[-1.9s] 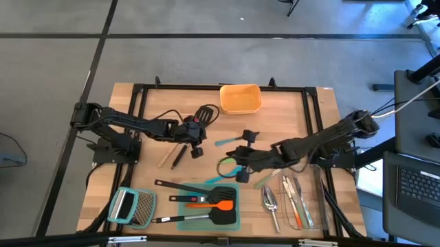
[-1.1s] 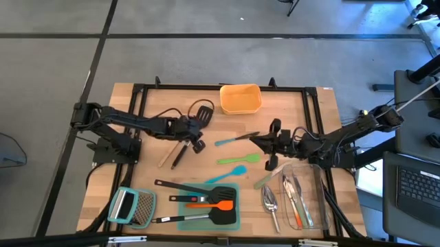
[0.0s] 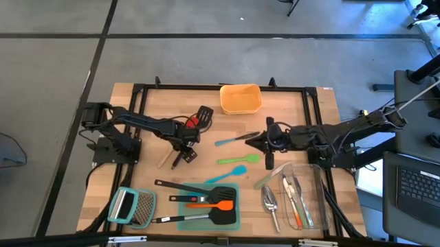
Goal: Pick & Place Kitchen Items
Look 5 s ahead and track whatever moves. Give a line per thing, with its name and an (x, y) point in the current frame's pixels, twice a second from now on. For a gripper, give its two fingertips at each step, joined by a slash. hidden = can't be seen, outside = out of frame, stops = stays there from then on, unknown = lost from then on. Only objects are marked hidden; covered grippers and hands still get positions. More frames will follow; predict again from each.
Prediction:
black slotted turner with steel neck: (192, 135) (192, 135) (193, 135) (197, 136) (200, 136) (206, 137) (213, 141) (209, 156) (209, 156) stops
robot's left gripper: (183, 147)/(189, 154) (183, 147)/(189, 154) (180, 147)/(186, 154) (179, 147)/(184, 152) (181, 147)/(183, 149) (196, 148)/(197, 151) (198, 153)/(199, 156) (199, 160)/(199, 163) stops
robot's right gripper: (245, 142)/(245, 142) (242, 151)/(242, 145) (236, 155)/(236, 143) (235, 154)/(235, 143) (235, 155)/(235, 143) (234, 147)/(236, 137) (234, 154)/(234, 143) (221, 151)/(221, 140) (213, 160)/(212, 149) (215, 162)/(214, 151) (217, 164)/(217, 154)

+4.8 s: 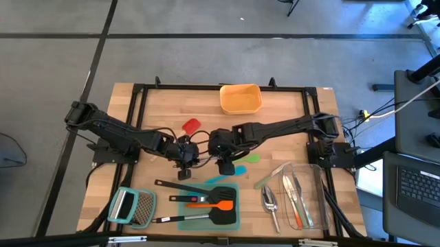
black slotted turner with steel neck: (210, 159) (210, 160) (210, 161) (205, 172) (197, 191) (198, 196) (196, 202) (188, 214) (189, 206) stops
robot's left gripper: (197, 160)/(197, 163) (198, 161)/(198, 164) (198, 161)/(198, 164) (201, 148)/(202, 160) (188, 138)/(189, 152) (194, 138)/(197, 152) (195, 138)/(198, 152) (185, 185)/(181, 203) (172, 200)/(167, 219) (173, 198)/(169, 216) (173, 198)/(169, 216)
robot's right gripper: (216, 163)/(215, 152) (215, 163)/(215, 155) (214, 163)/(214, 160) (214, 162)/(214, 159) (207, 184)/(206, 180) (203, 191)/(203, 188) (198, 200)/(198, 196) (183, 219)/(183, 215) (187, 203)/(188, 199) (190, 207)/(190, 203) (192, 205)/(193, 202)

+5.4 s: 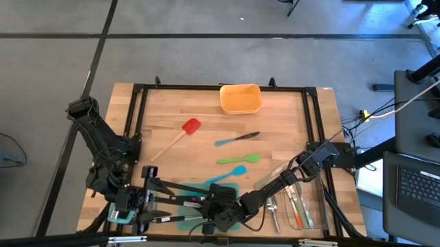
robot's left gripper: (174, 195)/(171, 214) (174, 195)/(171, 213) (174, 194)/(172, 212) (174, 194)/(172, 212) (181, 175)/(183, 192) (199, 154)/(203, 167) (205, 144)/(210, 157) (216, 136)/(219, 148) (218, 130)/(221, 142) (218, 124)/(221, 136) (218, 122)/(221, 133)
robot's right gripper: (193, 205)/(194, 201) (193, 206)/(194, 202) (193, 210)/(194, 205) (196, 212)/(197, 201) (210, 207)/(212, 195) (225, 200)/(227, 189) (229, 188)/(232, 178) (238, 175)/(241, 165) (239, 185)/(240, 174) (246, 165)/(246, 156) (250, 169)/(249, 159)

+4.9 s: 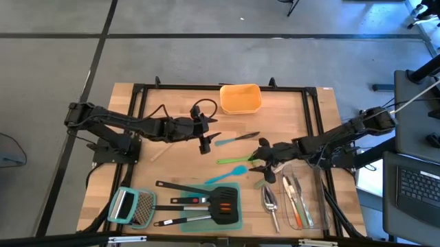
green silicone spatula: (239, 159) (239, 159) (239, 159) (238, 156) (237, 152) (237, 150) (237, 151) (236, 153) (236, 155) (232, 154) (227, 160)
robot's left gripper: (218, 121)/(221, 132) (219, 124)/(222, 136) (221, 128)/(222, 140) (225, 132)/(226, 143) (225, 133)/(226, 144) (224, 136)/(225, 147) (230, 141)/(229, 152) (230, 148)/(229, 153) (228, 151)/(227, 152) (223, 151)/(223, 151) (213, 154)/(213, 154)
robot's right gripper: (249, 170)/(248, 161) (252, 165)/(252, 155) (252, 163)/(253, 154) (250, 161)/(251, 152) (250, 157)/(250, 154) (249, 161)/(250, 158) (248, 162)/(249, 159) (248, 162)/(248, 159) (247, 162)/(248, 159) (244, 163)/(245, 156) (238, 170)/(238, 160)

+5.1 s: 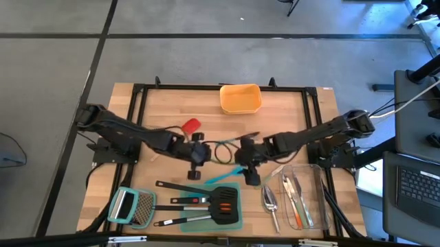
green silicone spatula: (225, 163) (220, 177) (217, 191) (213, 189) (211, 186) stops
robot's left gripper: (210, 157)/(210, 158) (203, 178)/(203, 179) (205, 196)/(205, 197) (202, 189)/(202, 190) (203, 185)/(204, 187) (200, 183)/(201, 188) (200, 178)/(202, 185) (203, 164)/(205, 170) (201, 148)/(204, 155) (202, 148)/(204, 155) (203, 140)/(206, 146)
robot's right gripper: (238, 174)/(237, 164) (241, 185)/(239, 174) (243, 196)/(241, 185) (242, 198)/(240, 186) (242, 198)/(240, 186) (242, 198)/(240, 186) (242, 198)/(240, 186) (243, 197)/(241, 186) (246, 179)/(245, 169) (247, 183)/(244, 174) (244, 179)/(242, 170)

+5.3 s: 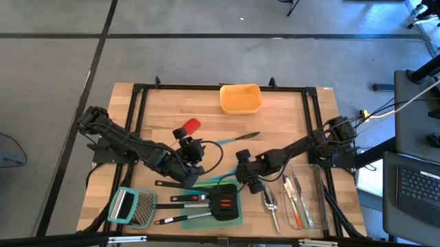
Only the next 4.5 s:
blue silicone spoon: (228, 174) (227, 174) (225, 172) (225, 168) (224, 165) (224, 162) (223, 160) (222, 159) stops
robot's left gripper: (203, 139)/(205, 145) (202, 137)/(205, 143) (206, 138)/(208, 144) (208, 139)/(210, 145) (211, 152)/(211, 158) (211, 152)/(210, 158) (214, 155)/(212, 164) (212, 161)/(212, 161) (211, 161)/(211, 162) (206, 151)/(206, 151)
robot's right gripper: (241, 177)/(238, 168) (238, 172)/(235, 163) (237, 169)/(236, 162) (237, 168)/(236, 165) (235, 167)/(235, 164) (231, 162)/(232, 160) (230, 161)/(231, 159) (229, 161)/(230, 158) (227, 161)/(228, 153) (230, 164)/(230, 152)

